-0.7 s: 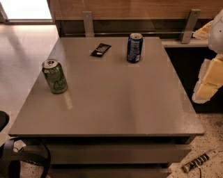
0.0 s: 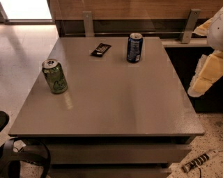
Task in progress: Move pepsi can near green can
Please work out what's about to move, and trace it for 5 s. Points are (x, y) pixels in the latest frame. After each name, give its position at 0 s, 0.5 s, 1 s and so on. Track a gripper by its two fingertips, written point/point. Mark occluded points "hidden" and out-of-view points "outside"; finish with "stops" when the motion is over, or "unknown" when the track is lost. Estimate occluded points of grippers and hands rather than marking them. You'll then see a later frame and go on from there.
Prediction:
robot gripper with yellow fingers: (192, 94)/(193, 32) (177, 75)/(191, 23) (162, 56)/(189, 15) (151, 52)/(178, 17) (147, 55)/(174, 21) (137, 54)/(164, 26) (128, 53)/(155, 31) (124, 55)/(148, 36) (124, 53)/(138, 40) (124, 50)/(130, 42) (124, 50)/(128, 43)

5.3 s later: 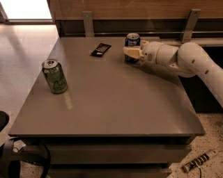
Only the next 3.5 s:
blue pepsi can: (132, 48) (133, 43) (123, 47) (110, 56) (97, 71) (92, 77) (89, 79) (87, 80)
robot gripper with yellow fingers: (124, 50)/(128, 43) (124, 45)/(129, 37) (114, 50)/(120, 40) (100, 61)/(106, 49) (87, 75)/(93, 62) (82, 81)/(87, 68) (79, 83)/(84, 70) (76, 86)/(84, 69)

